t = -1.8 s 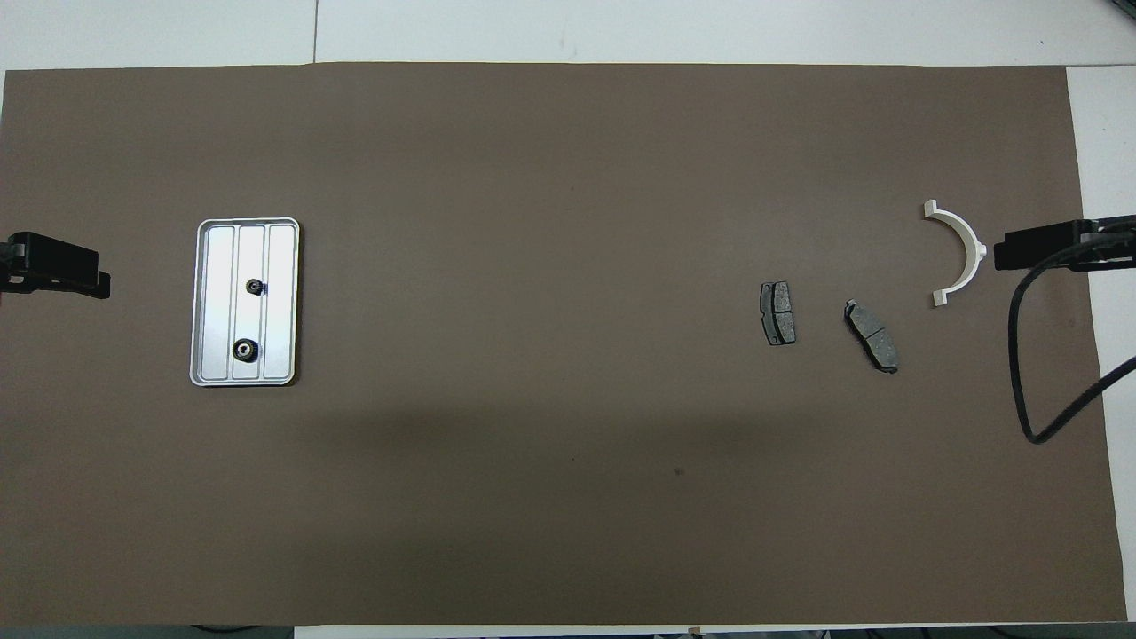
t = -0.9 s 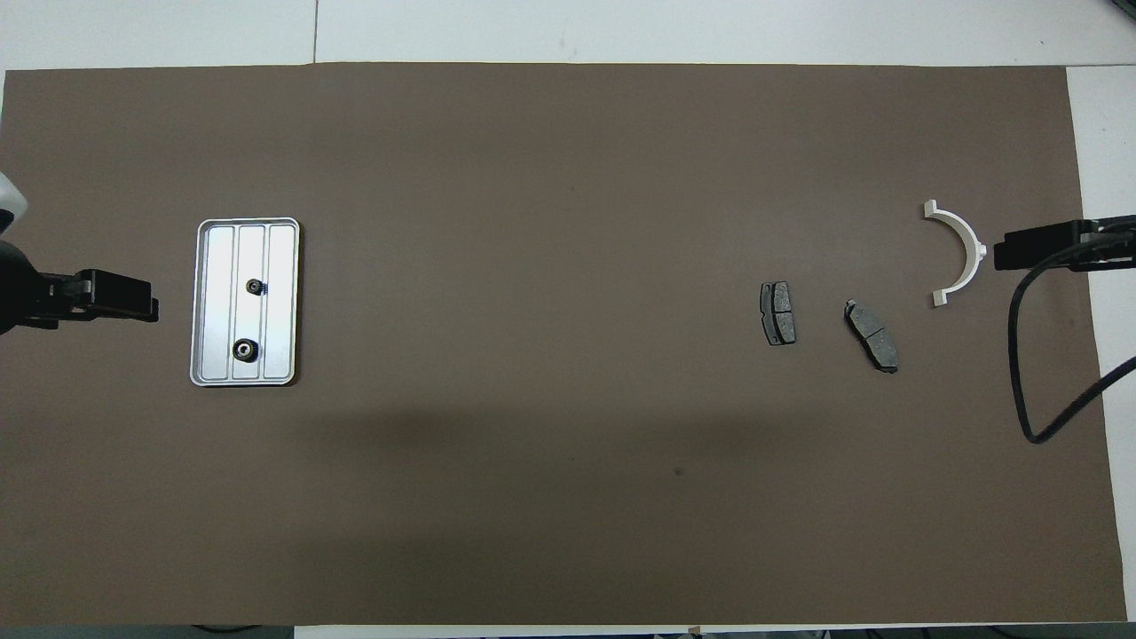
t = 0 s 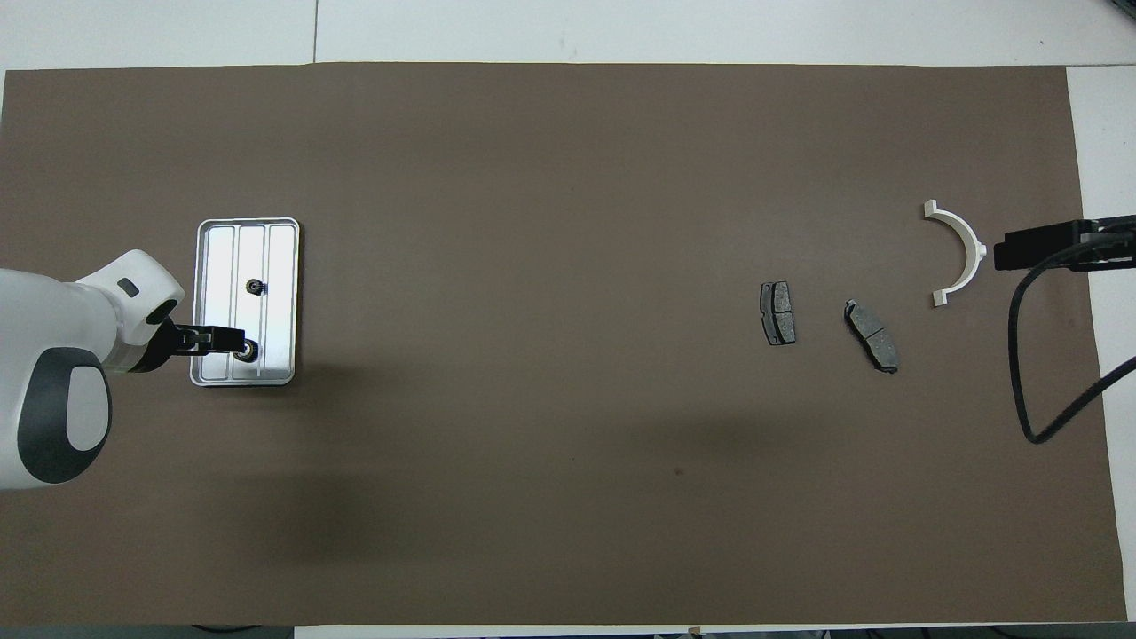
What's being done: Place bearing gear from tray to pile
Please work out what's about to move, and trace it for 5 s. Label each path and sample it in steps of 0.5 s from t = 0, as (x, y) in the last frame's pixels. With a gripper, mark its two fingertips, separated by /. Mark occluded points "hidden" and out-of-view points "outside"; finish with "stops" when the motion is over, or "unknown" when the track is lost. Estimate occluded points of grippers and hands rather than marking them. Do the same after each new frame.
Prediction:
large black bearing gear: (245, 350) (245, 350) (245, 350) hidden hidden hidden hidden hidden hidden hidden (533, 335)
robot's left gripper: (234, 341)/(166, 344) (261, 342)/(199, 344) (271, 344)/(218, 345) (266, 354)/(216, 354) (245, 343)/(222, 343) (274, 265)/(246, 272) (506, 310)/(480, 319) (545, 323)/(524, 332) (547, 333)/(526, 341) (558, 320)/(506, 340) (384, 250)/(305, 270)
robot's right gripper: (1110, 252)/(1003, 256) (1110, 252)/(1003, 256) (1110, 252)/(1003, 256) (1110, 252)/(1003, 256) (1110, 252)/(1003, 256) (1110, 252)/(1003, 256) (1110, 252)/(1003, 256) (1110, 252)/(1003, 256) (1100, 268)/(994, 273) (1106, 276)/(998, 282) (1100, 297)/(994, 285)

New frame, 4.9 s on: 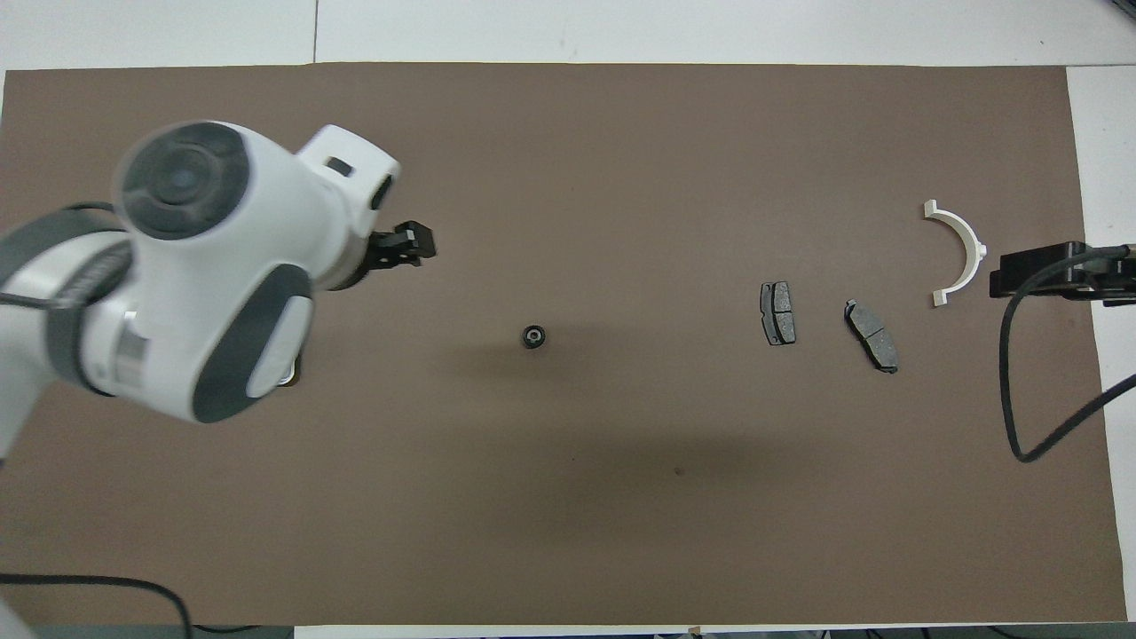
robot's left gripper: (421, 256)/(346, 277) (101, 269)/(1, 283) (55, 278)/outside (114, 301)/(12, 310) (168, 317)/(69, 320) (170, 318)/(71, 322) (170, 318)/(72, 322) (196, 284)/(123, 286) (239, 262)/(177, 265) (261, 263)/(203, 265) (271, 287)/(215, 289)
robot's right gripper: (1106, 291)/(999, 285) (923, 360)/(829, 336) (735, 385)/(660, 352) (611, 379)/(551, 347) (561, 356)/(507, 326) (554, 343)/(506, 316) (556, 345)/(514, 321) (547, 335)/(527, 324) (619, 296)/(596, 288) (843, 220)/(815, 222) (870, 220)/(846, 223)

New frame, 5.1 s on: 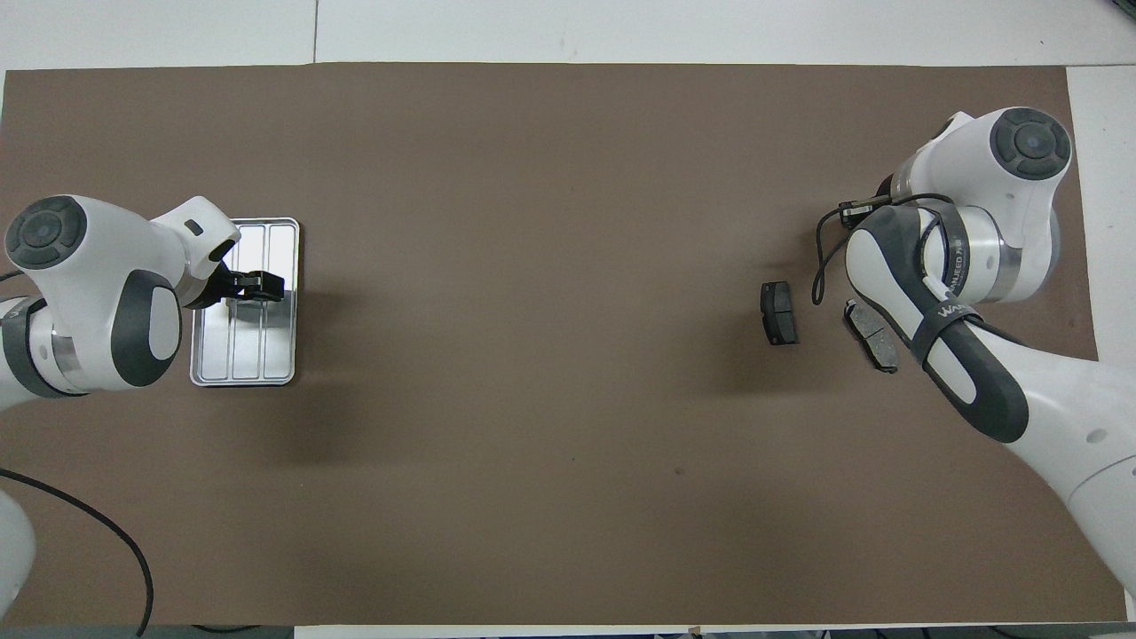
small black bearing gear: (256, 286) (255, 283) (254, 272) hidden hidden hidden hidden (545, 330) (545, 330) hidden hidden
robot's left gripper: (272, 291)/(216, 293) (260, 291)/(236, 291) (257, 276)/(242, 277) (448, 277)/(433, 283) (548, 330)/(534, 336) (554, 331)/(540, 338) (560, 313)/(517, 333) (293, 227)/(211, 245) outside (53, 214)/outside (128, 265)/(33, 274)
robot's right gripper: (873, 218)/(850, 221) (874, 215)/(851, 219) (893, 216)/(832, 225) (929, 220)/(856, 235) (932, 225)/(857, 242) (928, 227)/(853, 242) (895, 234)/(819, 244) (775, 271)/(701, 259) (644, 319)/(582, 290) (571, 351)/(520, 317) (571, 336)/(521, 302)

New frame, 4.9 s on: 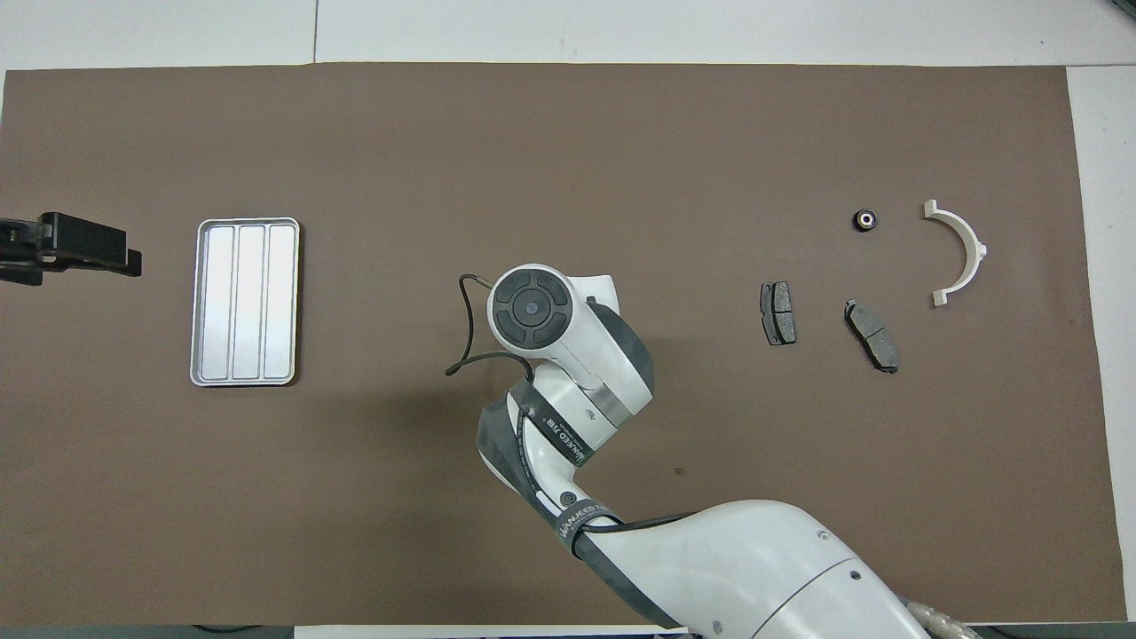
robot's left gripper: (128, 263)/(33, 273) (132, 270)/(36, 278) (145, 269)/(48, 274) (138, 273)/(36, 275) (138, 271)/(37, 273) (140, 271)/(39, 272) (141, 270)/(40, 272) (142, 272)/(42, 273) (133, 265)/(32, 267) (124, 259)/(23, 263) (110, 260)/(10, 266)
robot's right gripper: (570, 337)/(521, 303) (570, 338)/(528, 309) (554, 327)/(541, 317) (614, 295)/(598, 289) (785, 210)/(767, 210) (801, 209)/(786, 210) (811, 207)/(786, 208) (843, 190)/(780, 194) (886, 203)/(815, 205) (1017, 281)/(921, 280) (1033, 312)/(930, 314)

